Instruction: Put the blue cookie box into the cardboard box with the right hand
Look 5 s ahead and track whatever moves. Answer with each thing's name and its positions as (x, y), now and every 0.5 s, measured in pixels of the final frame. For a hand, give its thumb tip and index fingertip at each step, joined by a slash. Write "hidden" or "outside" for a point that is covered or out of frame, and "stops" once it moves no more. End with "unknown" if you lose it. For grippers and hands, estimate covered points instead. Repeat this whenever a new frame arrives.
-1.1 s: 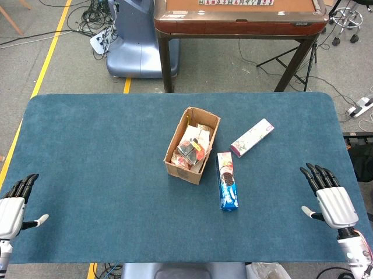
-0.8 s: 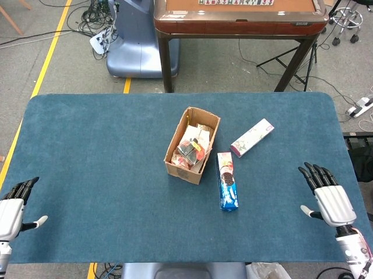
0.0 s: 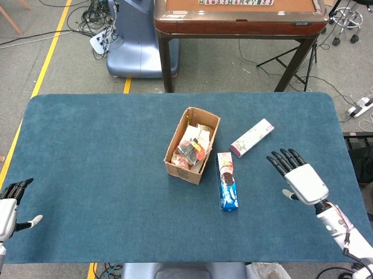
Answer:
blue cookie box: (227, 181) (227, 181) (227, 181) (227, 181) (227, 182) (224, 180) (221, 165) (220, 139) (212, 123) (206, 119) (207, 119)
left robot hand: (42, 216)/(33, 179) (38, 214)/(31, 186) (35, 215)/(28, 187) (33, 215)/(25, 188) (31, 215)/(22, 188) (30, 215)/(22, 189) (32, 216)/(24, 189) (32, 216)/(25, 189) (31, 216)/(23, 189) stops
right robot hand: (283, 191)/(267, 157) (258, 196)/(233, 178) (242, 195)/(220, 184) (237, 196)/(214, 189) (233, 196)/(211, 191) (231, 197)/(210, 188) (230, 187)/(213, 171) (228, 160)/(219, 140) (213, 137)/(215, 114) (203, 130)/(210, 109) (204, 131)/(208, 104)

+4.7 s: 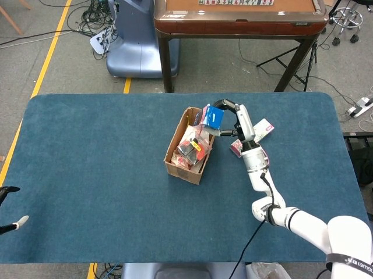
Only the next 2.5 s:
blue cookie box: (207, 118) (207, 120) (209, 130) (211, 135) stops
left robot hand: (29, 216)/(20, 189) (29, 216)/(20, 189) (29, 216)/(21, 189) (32, 216)/(24, 188) (37, 215)/(30, 187) (39, 214)/(32, 187)
right robot hand: (205, 128)/(212, 107) (204, 133)/(205, 102) (219, 145)/(221, 104) (249, 158)/(252, 115) (297, 174)/(304, 138) (322, 185)/(332, 151)

